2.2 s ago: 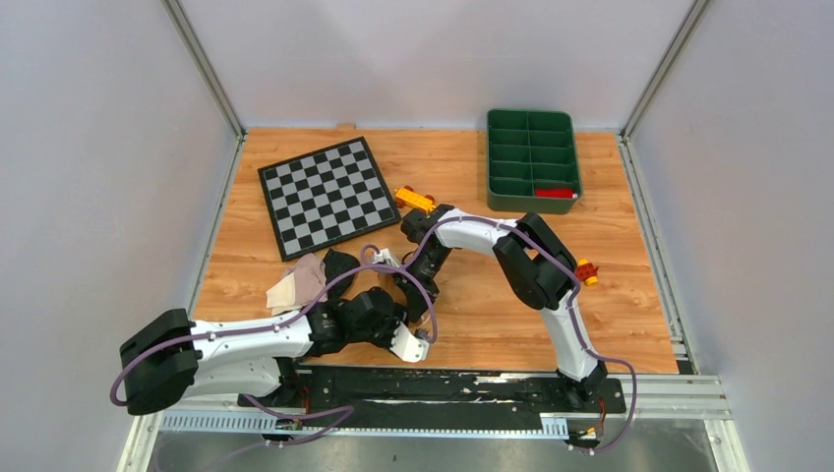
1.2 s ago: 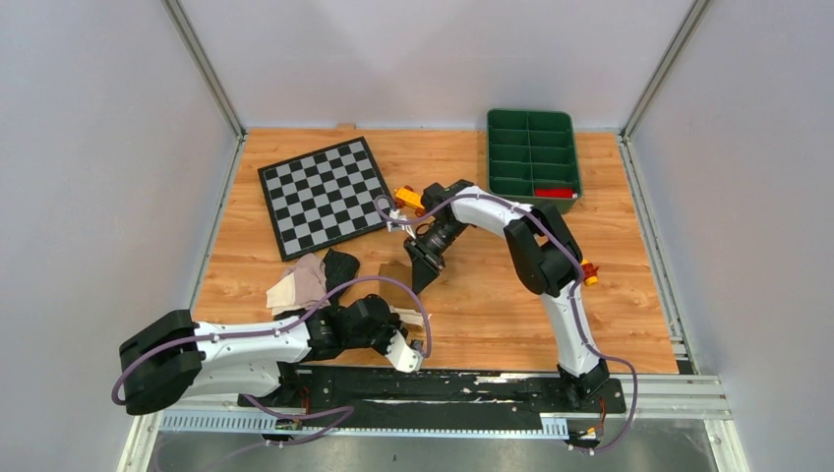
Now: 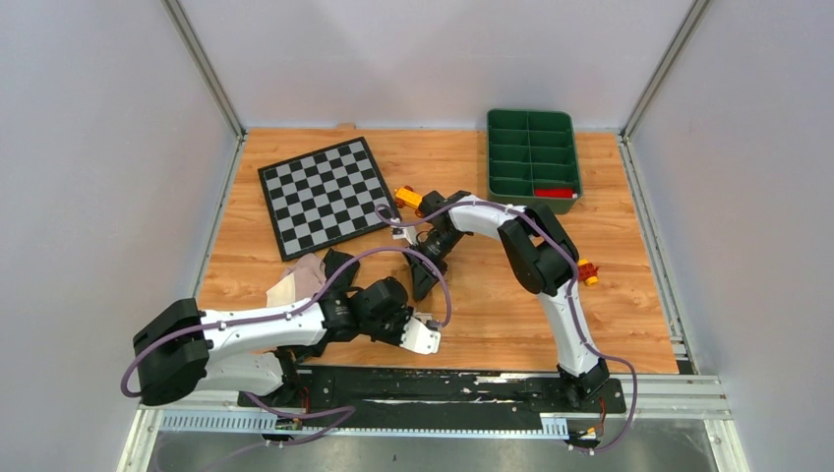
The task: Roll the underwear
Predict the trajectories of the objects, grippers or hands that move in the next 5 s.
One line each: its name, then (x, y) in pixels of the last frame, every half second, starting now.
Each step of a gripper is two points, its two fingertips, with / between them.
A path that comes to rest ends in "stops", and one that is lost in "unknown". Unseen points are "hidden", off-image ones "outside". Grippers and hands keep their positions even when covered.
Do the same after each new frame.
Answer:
robot's left gripper: (405, 328)/(405, 328) (414, 322)/(414, 322) (417, 314)/(417, 314) (415, 309)/(415, 309) (415, 308)/(415, 308) (414, 309)/(415, 309) (370, 254)/(374, 258) (382, 263)/(384, 287) (403, 296)/(398, 314) (413, 300)/(407, 317) (414, 307)/(414, 307)
robot's right gripper: (418, 298)/(420, 297) (425, 294)/(427, 293) (483, 225)/(487, 222) (458, 284)/(458, 271) (424, 314)/(420, 299) (422, 307)/(421, 305) (415, 298)/(415, 296) (416, 302)/(416, 301) (418, 303)/(419, 303) stops

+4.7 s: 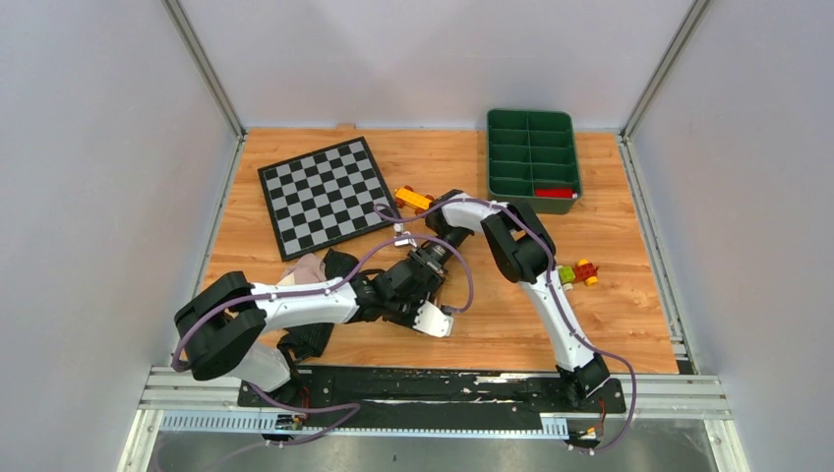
robot's left gripper: (413, 301)/(409, 314) (417, 309)/(417, 309) (420, 317)/(420, 317) (425, 305)/(425, 305) (426, 303)/(426, 303) (425, 301)/(425, 301) (371, 236)/(377, 240) (369, 239)/(372, 257) (413, 301)/(405, 321) (423, 294)/(418, 310) (425, 295)/(423, 302)
robot's right gripper: (420, 304)/(421, 304) (429, 297)/(432, 296) (515, 201)/(523, 191) (485, 279)/(486, 267) (440, 305)/(437, 287) (434, 302)/(433, 299) (421, 301)/(421, 297) (422, 297)/(423, 296) (426, 303)/(428, 304) (429, 301)/(430, 302) (471, 249)/(475, 247)

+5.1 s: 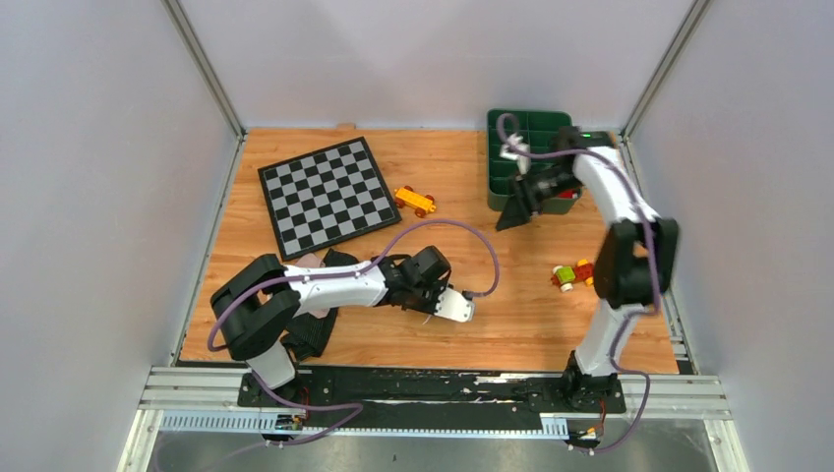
brown underwear: hidden (440, 291) (443, 290) hidden hidden hidden hidden (451, 271) (513, 134) (507, 164) (505, 190)
robot's left gripper: (426, 295)/(424, 303) (432, 292)/(431, 298) (435, 296)/(435, 301) (435, 296)/(435, 301) (434, 295)/(434, 299) (425, 289)/(425, 291) (405, 260)/(411, 271) (351, 219)/(369, 252) (340, 221)/(357, 255) (326, 212)/(342, 248) (330, 211)/(346, 246)
robot's right gripper: (495, 230)/(499, 224) (508, 275)/(511, 262) (458, 299)/(456, 287) (449, 310)/(446, 289) (446, 307)/(443, 284) (435, 290)/(433, 281) (432, 288)/(431, 281) (469, 278)/(468, 270) (536, 137)/(539, 129) (526, 175)/(527, 169) (523, 201)/(524, 195)

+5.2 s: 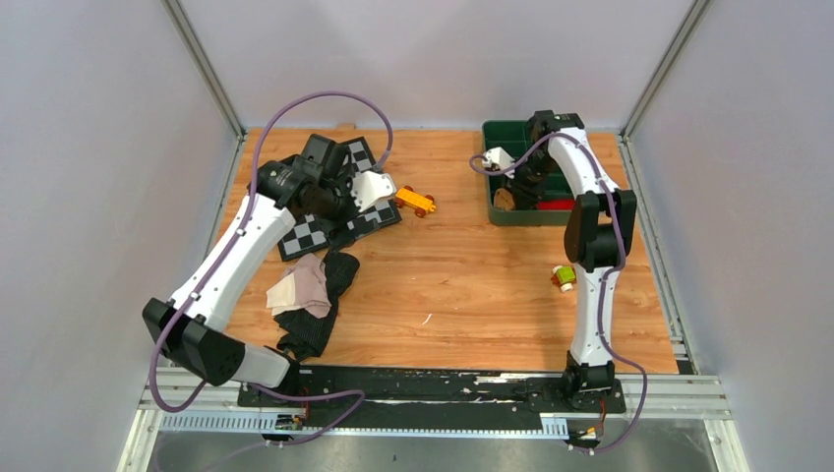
brown underwear: (504, 198) (503, 212) (505, 214) (508, 215) (508, 215) (508, 215) (508, 215) (508, 215) (508, 214) (508, 198) (510, 197)
black striped underwear: (317, 304) (317, 304) (317, 304) (317, 304) (317, 304) (317, 304) (317, 304) (318, 303) (337, 295) (362, 269) (384, 274)
pink underwear with cream waistband: (300, 287) (300, 287) (300, 287) (300, 287) (300, 287) (300, 287) (300, 287) (301, 287) (315, 287) (322, 284) (328, 285)
robot's left gripper: (337, 209)/(352, 243) (350, 209)/(366, 242) (358, 207)/(373, 238) (355, 203)/(379, 227) (331, 216)/(354, 238) (305, 234)/(330, 254) (309, 258)/(329, 279) (338, 261)/(352, 276) (345, 245)/(345, 245) (376, 229)/(376, 229) (399, 231)/(400, 233)
robot's right gripper: (521, 211)/(521, 205) (512, 231)/(514, 227) (509, 222)/(516, 207) (511, 212)/(515, 204) (504, 229)/(505, 227) (506, 205)/(513, 195) (512, 207)/(542, 189) (512, 215)/(535, 198) (507, 262)/(510, 257) (525, 232)/(529, 228) (510, 224)/(517, 217)

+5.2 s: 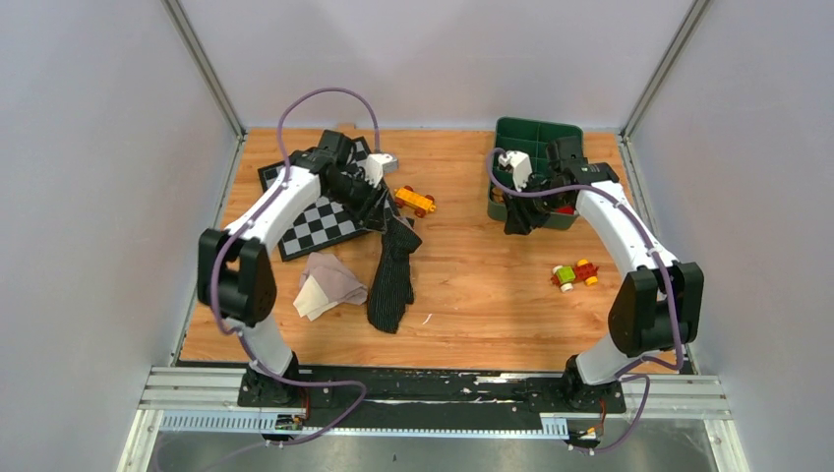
robot's left gripper: (378, 224)/(386, 231) (381, 205)/(392, 213) (410, 227)/(424, 236) (413, 239)/(413, 239) (443, 237)/(443, 237) (376, 196)/(393, 213) (439, 217)/(455, 229) (447, 248)/(458, 260) (442, 246)/(451, 257) (438, 246)/(438, 246) (392, 213)/(392, 213)
robot's right gripper: (507, 231)/(513, 224) (505, 245)/(513, 238) (505, 244)/(512, 237) (504, 243)/(512, 236) (507, 247)/(515, 240) (505, 248)/(513, 242) (525, 243)/(537, 240) (536, 235)/(547, 234) (532, 238)/(543, 237) (528, 240)/(539, 239) (474, 237)/(485, 234)

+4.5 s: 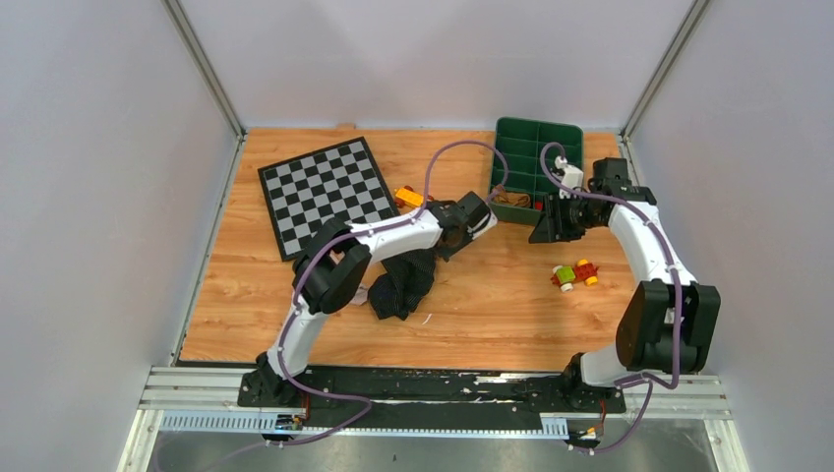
black striped underwear: (404, 276) (398, 271) (395, 271) (392, 271) (393, 271) (400, 270) (423, 269) (439, 292) (449, 320) (454, 297) (463, 289)
robot's left gripper: (439, 248)/(439, 248) (395, 212)/(395, 212) (363, 230)/(363, 230) (357, 226)/(357, 226) (353, 226)/(353, 226) (354, 226)/(354, 226) (368, 235)/(368, 235) (366, 267)/(366, 267) (368, 289)/(368, 289) (384, 241)/(385, 242) (369, 209)/(397, 220)
robot's right gripper: (529, 240)/(540, 239) (478, 237)/(489, 234) (415, 243)/(426, 239) (418, 240)/(428, 237) (420, 232)/(421, 231) (437, 227)/(438, 227) (480, 234)/(481, 233) (514, 264)/(515, 263) (527, 286)/(528, 285) (519, 249)/(520, 249) (517, 215)/(540, 211)

